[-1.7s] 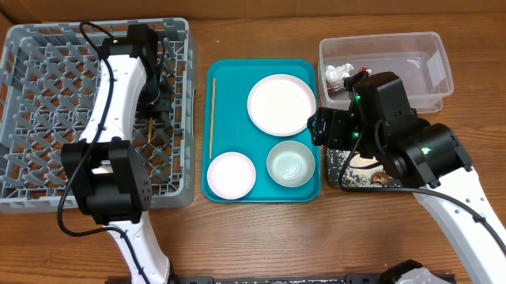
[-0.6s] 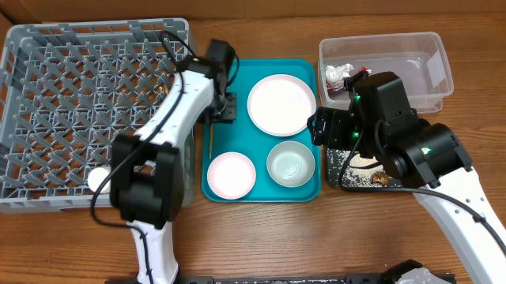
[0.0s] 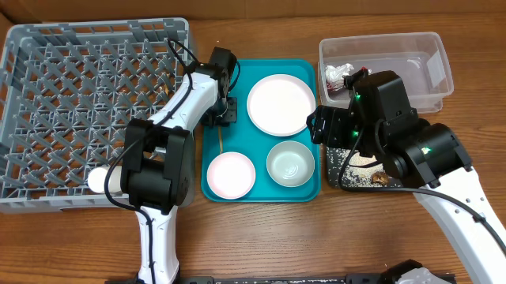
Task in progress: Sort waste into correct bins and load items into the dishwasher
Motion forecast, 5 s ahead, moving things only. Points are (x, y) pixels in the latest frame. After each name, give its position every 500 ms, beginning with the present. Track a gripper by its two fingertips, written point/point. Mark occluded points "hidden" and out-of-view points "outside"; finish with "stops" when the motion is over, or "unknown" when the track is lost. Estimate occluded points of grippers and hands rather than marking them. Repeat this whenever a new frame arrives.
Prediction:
wooden chopstick: (217, 114) (191, 115) (170, 117) (156, 122) (152, 133) stops
pale grey bowl: (290, 163) (290, 163) (290, 163) (290, 163) (290, 163) (290, 163) (290, 163) (290, 163) (290, 163) (290, 163) (260, 155)
robot's left gripper: (216, 123)/(221, 123) (210, 116)/(210, 116) (154, 108)/(154, 108) (143, 117)/(145, 117) (139, 128)/(161, 127) (164, 102)/(191, 105) (161, 126)/(208, 136) (163, 134)/(211, 146) (206, 128)/(239, 138) (259, 145)/(277, 151) (265, 155)/(266, 156)
robot's right gripper: (309, 121)/(341, 125) (309, 121)/(341, 125) (309, 121)/(341, 125) (309, 121)/(341, 125) (308, 121)/(342, 125) (304, 119)/(345, 123) (311, 114)/(343, 117) (311, 121)/(343, 123) (308, 121)/(349, 126) (351, 110)/(388, 130) (350, 112)/(386, 132)

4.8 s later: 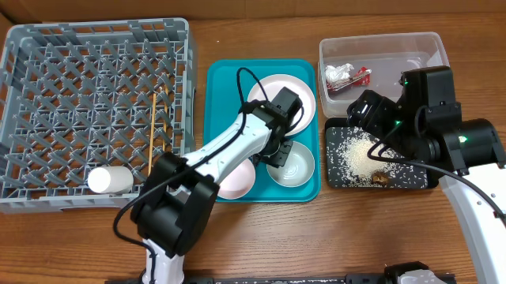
pale grey bowl: (290, 163) (214, 141) (138, 120) (98, 106) (110, 104) (120, 103) (119, 106) (117, 108) (121, 111) (131, 115) (137, 121)
robot's left gripper: (263, 156)/(273, 159) (260, 154)/(260, 154) (119, 109)/(119, 109) (81, 106)/(81, 106) (95, 104)/(95, 104) (110, 99)/(110, 99) (110, 103)/(110, 103) (108, 103)/(108, 104) (109, 104)/(109, 104) (118, 106)/(122, 108) (138, 120)/(151, 124)

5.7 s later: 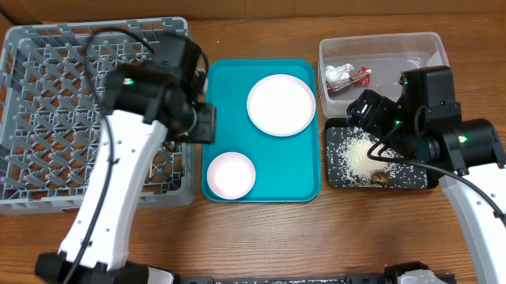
pale grey bowl: hidden (138, 126) hidden hidden (138, 126) (138, 126) (138, 126) (138, 126) (144, 128) (148, 128) (148, 126)
small pink bowl: (231, 175) (231, 175) (177, 146) (124, 116) (61, 112) (56, 119) (65, 117) (83, 118) hidden hidden (107, 125)
robot's left gripper: (184, 136)/(210, 136) (204, 173)/(219, 173) (220, 178)/(220, 178) (127, 114)/(127, 114) (41, 121)/(41, 121) (46, 121)/(47, 121) (53, 115)/(53, 115) (77, 111)/(89, 115) (74, 111)/(111, 110) (200, 97)/(231, 96) (240, 129)/(263, 121)

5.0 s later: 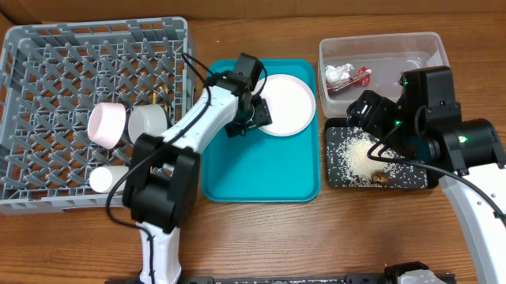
pale pink plate: (281, 105) (276, 128) (184, 85) (88, 86) (42, 108) (36, 109) (42, 109) (65, 112) (76, 110) stops
robot's left gripper: (240, 129)/(263, 121) (242, 137)/(243, 137) (131, 95)/(131, 95) (13, 105)/(14, 105) (23, 113)/(23, 113) (10, 108)/(10, 107) (23, 108)/(23, 108) (57, 93)/(69, 96) (66, 97)/(110, 103) (108, 121)/(164, 123) (119, 147)/(176, 156)
robot's right gripper: (350, 110)/(386, 131) (350, 111)/(386, 131) (350, 111)/(386, 131) (350, 111)/(386, 131) (350, 110)/(386, 131) (350, 110)/(386, 131) (350, 111)/(386, 131) (350, 110)/(386, 131) (350, 111)/(386, 131) (355, 101)/(395, 116) (375, 116)/(419, 128)

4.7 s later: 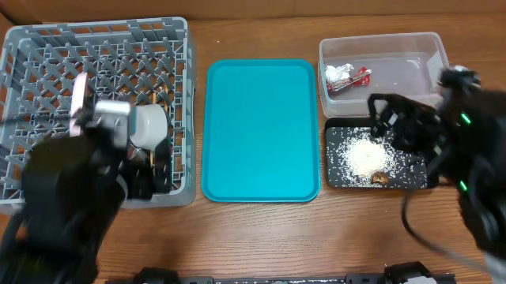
robot's left gripper: (108, 141)/(167, 146) (120, 147)/(177, 156) (120, 147)/(177, 157) (121, 148)/(177, 157) (121, 148)/(177, 157) (121, 148)/(177, 157) (121, 148)/(177, 157) (92, 132)/(150, 131) (124, 158)/(172, 158) (140, 166)/(182, 166) (140, 167)/(182, 166)
robot's right gripper: (372, 101)/(415, 113) (373, 121)/(417, 132) (400, 93)/(458, 89) (379, 151)/(426, 147) (370, 156)/(414, 152) (364, 161)/(405, 157) stops

